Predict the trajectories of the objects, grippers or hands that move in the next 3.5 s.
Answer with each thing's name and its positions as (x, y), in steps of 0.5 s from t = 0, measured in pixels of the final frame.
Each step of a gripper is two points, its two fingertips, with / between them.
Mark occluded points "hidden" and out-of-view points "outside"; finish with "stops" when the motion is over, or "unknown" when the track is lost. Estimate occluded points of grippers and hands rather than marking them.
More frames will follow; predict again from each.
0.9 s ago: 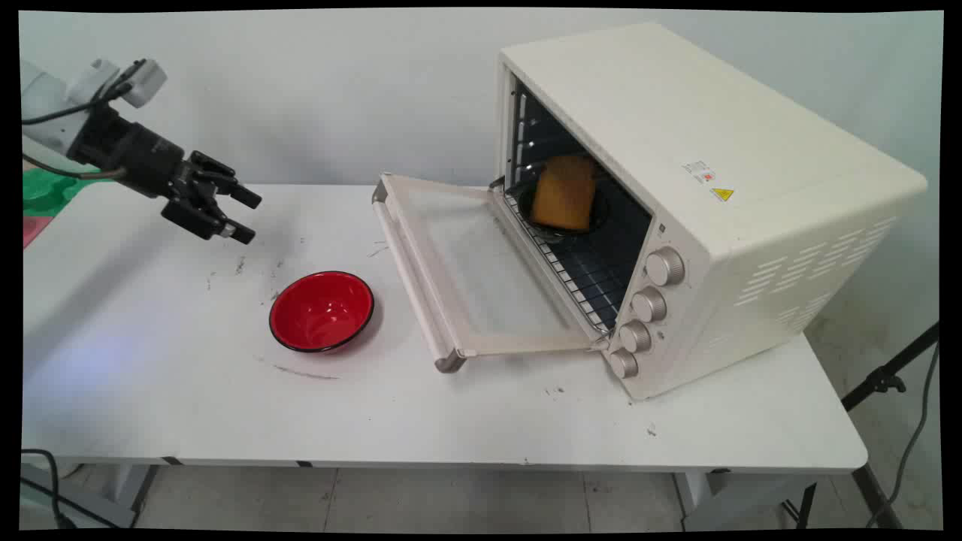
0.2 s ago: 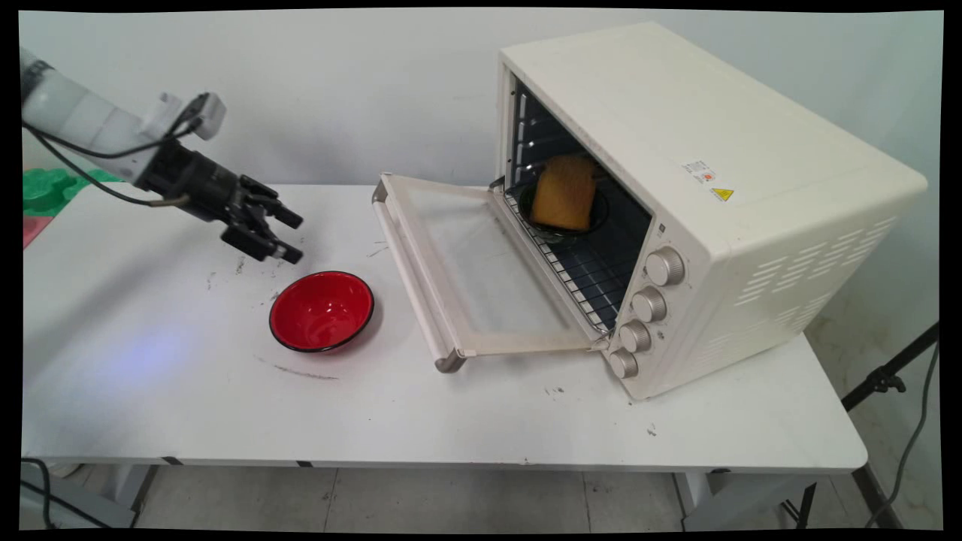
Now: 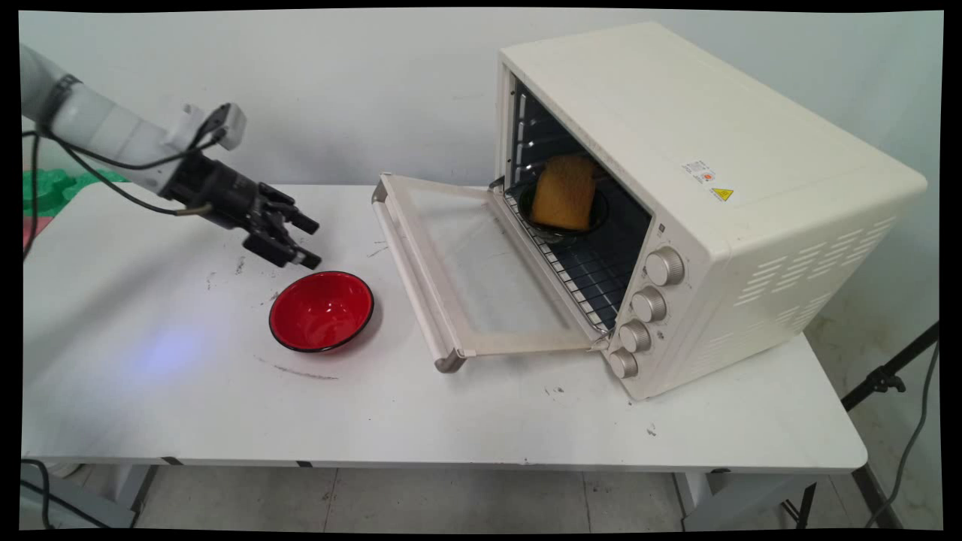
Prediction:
oven door with glass window: (484, 270) (484, 270) (484, 270) (484, 270) (487, 264) (494, 247) (520, 228) (550, 208)
black robot gripper: (317, 228)/(320, 263) (357, 253)/(360, 266) (389, 267)/(388, 272) (416, 271)/(414, 276) (430, 269)/(428, 274) (448, 245)/(447, 250) (472, 218)/(470, 224) (496, 192)/(493, 198)

